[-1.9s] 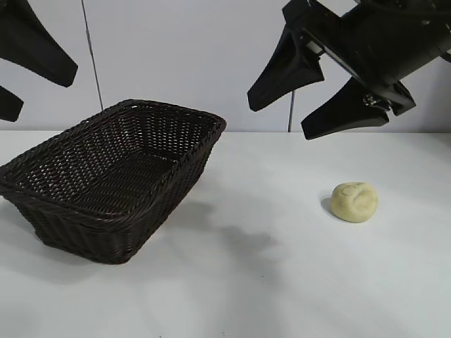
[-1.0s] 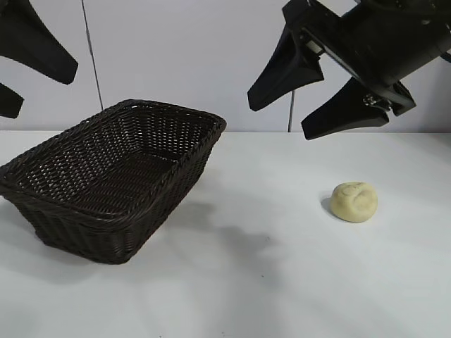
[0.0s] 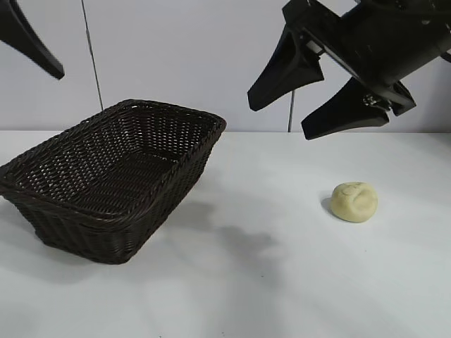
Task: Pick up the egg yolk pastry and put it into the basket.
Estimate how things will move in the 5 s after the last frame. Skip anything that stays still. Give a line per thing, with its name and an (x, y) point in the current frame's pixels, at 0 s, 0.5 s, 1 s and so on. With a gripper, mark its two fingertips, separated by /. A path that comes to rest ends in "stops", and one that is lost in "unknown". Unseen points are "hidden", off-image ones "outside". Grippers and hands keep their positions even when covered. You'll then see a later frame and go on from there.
dark brown wicker basket: (113, 179) (113, 179) (113, 179) (123, 181) (134, 182) (152, 166) (166, 163) (174, 173) (180, 182) (181, 191) (183, 200)
left gripper: (61, 77)/(0, 102) (58, 110)/(0, 133) (84, 176)/(15, 235) (72, 186)/(26, 226) (60, 196)/(37, 218) (61, 180)/(41, 183) (72, 166)/(45, 158) (82, 169)/(52, 156) (88, 163)/(51, 154) (88, 143)/(39, 143) (88, 122)/(27, 132)

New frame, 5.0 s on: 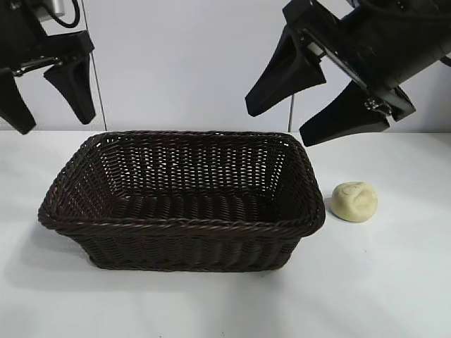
left gripper: (88, 122)/(27, 132) (9, 129)/(3, 137) outside outside outside outside outside outside outside outside outside
right gripper: (249, 113)/(302, 142) (249, 113)/(302, 143) (248, 114)/(302, 144) (248, 114)/(302, 144) (248, 114)/(302, 144) (248, 113)/(302, 143) (263, 118)/(318, 146) (317, 129)/(374, 151) (371, 141)/(430, 156) (362, 165)/(415, 180) (351, 187)/(388, 200)

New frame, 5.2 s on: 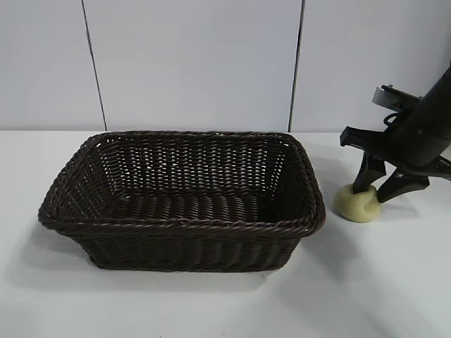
pale yellow egg yolk pastry: (357, 203) (367, 188) (382, 112) (287, 104) (206, 122) (189, 163) (195, 182) (200, 199) stops
right gripper: (357, 191)/(380, 200) (367, 176)/(378, 178) (385, 99)/(394, 102) (289, 90)/(299, 92) (207, 110)/(218, 111) (182, 144)/(201, 148) (171, 143)/(211, 154) (171, 140)/(228, 156) (252, 117)/(304, 130) (369, 130)/(426, 132) outside

